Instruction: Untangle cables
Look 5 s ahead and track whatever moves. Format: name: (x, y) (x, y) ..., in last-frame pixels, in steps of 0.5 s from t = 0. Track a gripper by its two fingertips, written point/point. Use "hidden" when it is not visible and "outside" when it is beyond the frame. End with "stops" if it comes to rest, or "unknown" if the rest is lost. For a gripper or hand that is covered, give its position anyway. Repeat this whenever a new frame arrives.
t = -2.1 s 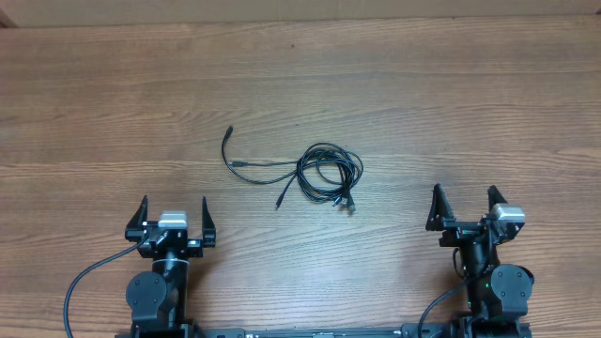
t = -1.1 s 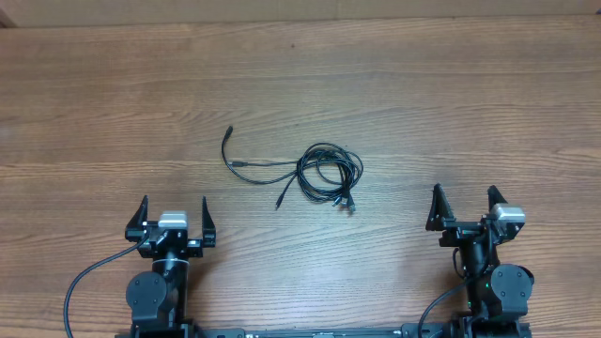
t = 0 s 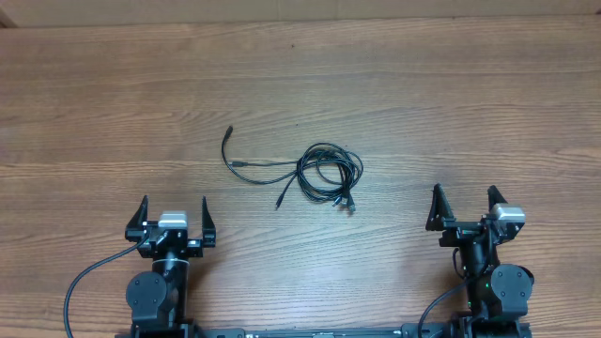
robot's right gripper: (438, 187)/(488, 187) (438, 187)/(488, 187) (438, 187)/(488, 187) (438, 187)/(488, 187) (438, 187)/(488, 187) (438, 187)/(488, 187) (438, 187)/(488, 187) (438, 186)/(488, 185) (451, 184)/(509, 178) (507, 213)/(583, 208) (504, 106)/(579, 105)

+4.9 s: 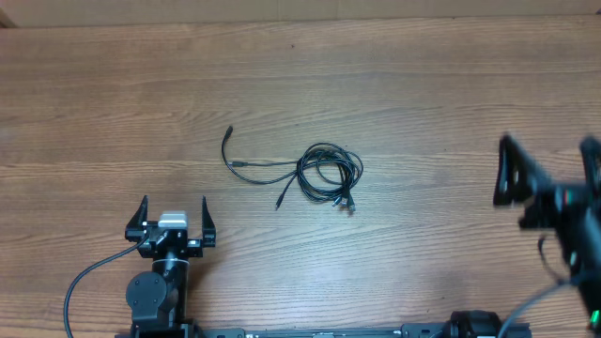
robot's left gripper: (151, 198)/(203, 199) (155, 190)/(209, 193) (167, 184)/(217, 192) (174, 183)/(224, 196) (127, 177)/(197, 193) (73, 79)/(166, 106) (39, 28)/(151, 66) (117, 59)/(203, 96) (177, 41)/(241, 73) (279, 65)/(313, 95) (297, 122)/(321, 136)
robot's right gripper: (505, 134)/(580, 132) (472, 48)/(538, 48) (446, 48)/(503, 48) (444, 50)/(500, 49) (441, 52)/(496, 52) (441, 58)/(495, 58) (441, 59)/(495, 59) (441, 62)/(496, 63) (449, 70)/(506, 72) (450, 71)/(507, 72) (446, 75)/(501, 76)

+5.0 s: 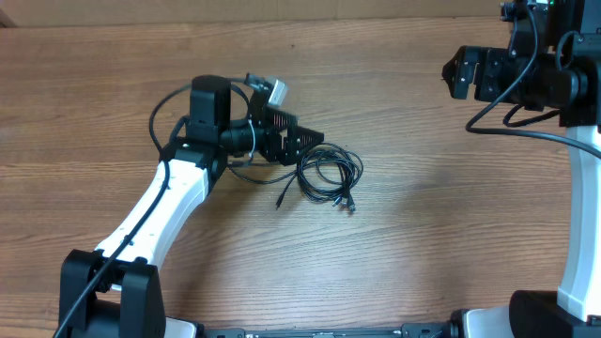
robot's left gripper: (297, 122)/(321, 136) (288, 137)/(316, 139) (260, 107)/(303, 119) (267, 149)/(305, 167) (276, 147)/(312, 165) (266, 141)/(305, 155) (271, 144)/(311, 155) (272, 144)/(311, 155) (266, 145)/(306, 156) (265, 142)/(305, 153) (256, 139)/(297, 150)
robot's right gripper: (446, 75)/(501, 76) (441, 75)/(496, 76) (441, 74)/(495, 75) (439, 91)/(493, 93) (408, 131)/(451, 140) (380, 145)/(414, 147) (365, 152)/(398, 150) (366, 153)/(401, 151) (359, 158)/(393, 154) (340, 183)/(375, 176) (336, 172)/(377, 166)

